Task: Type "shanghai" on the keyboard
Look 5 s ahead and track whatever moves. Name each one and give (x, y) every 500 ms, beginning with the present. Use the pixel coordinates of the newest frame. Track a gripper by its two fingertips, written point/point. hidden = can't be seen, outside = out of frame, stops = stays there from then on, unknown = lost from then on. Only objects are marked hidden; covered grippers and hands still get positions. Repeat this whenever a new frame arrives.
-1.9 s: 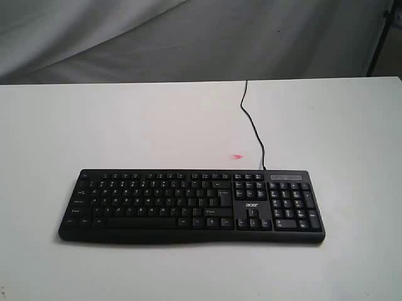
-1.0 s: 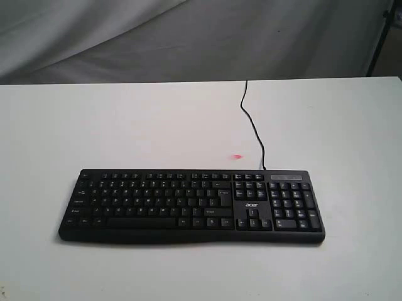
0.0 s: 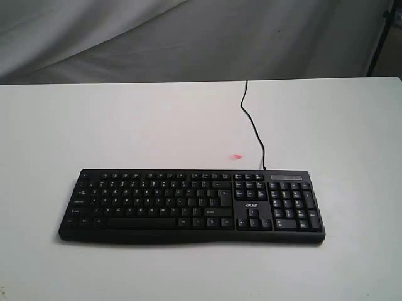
black robot gripper: outside outside outside outside outside outside outside (111, 50)/(114, 48) (107, 86)/(109, 84) (100, 146)/(102, 144) (97, 189)/(99, 186)

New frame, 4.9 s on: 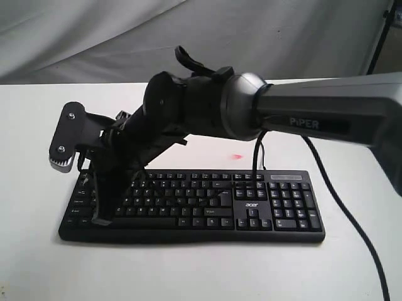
black robot gripper: (97, 186)/(99, 183) (98, 201)/(100, 198) (99, 197)/(101, 195) (101, 195)/(103, 193) (104, 200)/(106, 197) (104, 201)/(106, 198) (105, 202)/(107, 200) (111, 196)/(113, 194) (119, 189)/(121, 186) (127, 188)/(128, 186) (134, 192)/(136, 190)

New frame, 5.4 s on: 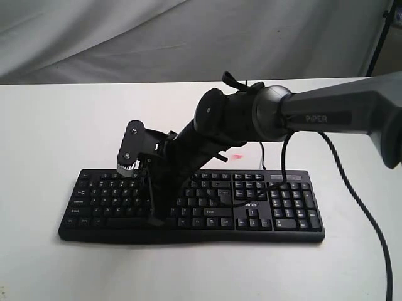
black robot gripper: (141, 196)/(143, 193) (141, 197)/(143, 195) (143, 198)/(145, 196) (144, 201)/(145, 198) (139, 194)/(141, 191) (130, 190)/(131, 188) (108, 191)/(110, 189) (91, 192)/(93, 189) (91, 194)/(93, 192) (93, 197)/(95, 194) (93, 197)/(95, 195)

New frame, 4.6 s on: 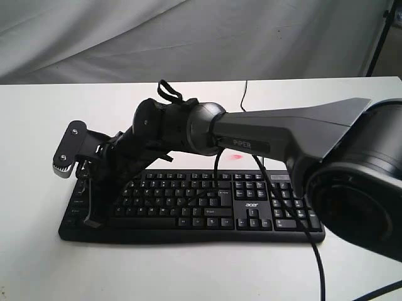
black robot gripper: (93, 197)/(95, 194) (93, 198)/(95, 195) (94, 201)/(96, 198) (95, 203)/(97, 200) (95, 204)/(97, 201) (90, 192)/(92, 190) (103, 189)/(104, 187) (121, 192)/(123, 190) (140, 200)/(142, 198) (146, 206)/(148, 203) (147, 208)/(149, 206)

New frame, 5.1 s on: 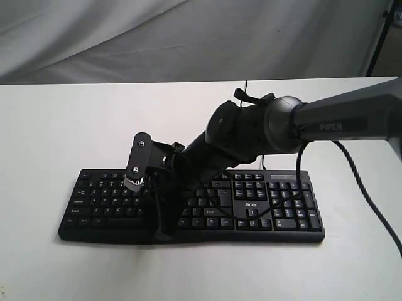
black robot gripper: (148, 209)/(150, 206) (149, 211)/(151, 209) (145, 203)/(147, 201) (135, 196)/(137, 194) (125, 189)/(127, 187) (125, 191)/(127, 188) (129, 194)/(131, 192) (130, 197)/(132, 194) (131, 199)/(133, 196) (133, 200)/(134, 197) (130, 195)/(132, 193)

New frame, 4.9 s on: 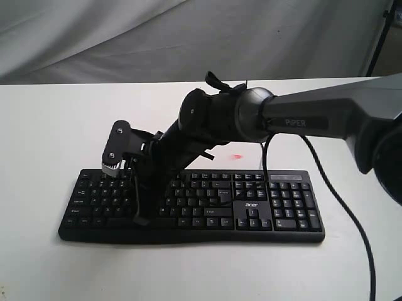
black robot gripper: (130, 196)/(132, 194) (129, 192)/(131, 189) (133, 191)/(135, 188) (141, 194)/(143, 191) (143, 196)/(145, 194) (145, 200)/(146, 197) (141, 194)/(143, 192) (110, 193)/(112, 190) (95, 195)/(97, 193) (91, 199)/(93, 196) (93, 203)/(95, 200)

